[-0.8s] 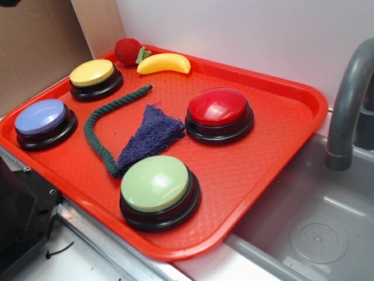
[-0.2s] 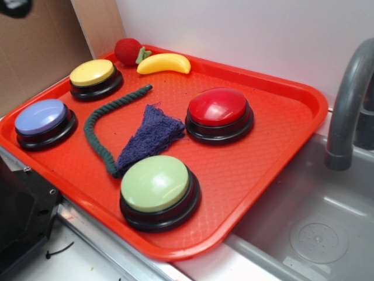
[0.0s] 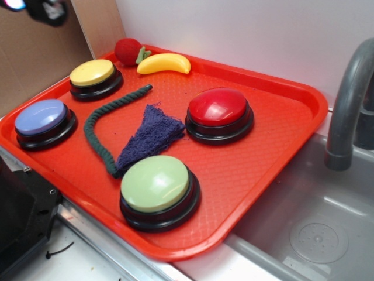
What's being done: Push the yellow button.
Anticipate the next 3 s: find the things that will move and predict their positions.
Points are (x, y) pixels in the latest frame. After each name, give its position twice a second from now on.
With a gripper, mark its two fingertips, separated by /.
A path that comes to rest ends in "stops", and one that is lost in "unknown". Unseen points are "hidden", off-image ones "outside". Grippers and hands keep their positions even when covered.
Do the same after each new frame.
robot's right gripper: (21, 13)/(54, 25) (54, 37)/(87, 45) (64, 60)/(95, 66) (72, 73)/(103, 80) (75, 70)/(105, 77) (70, 65)/(100, 72) (62, 46)/(94, 53)

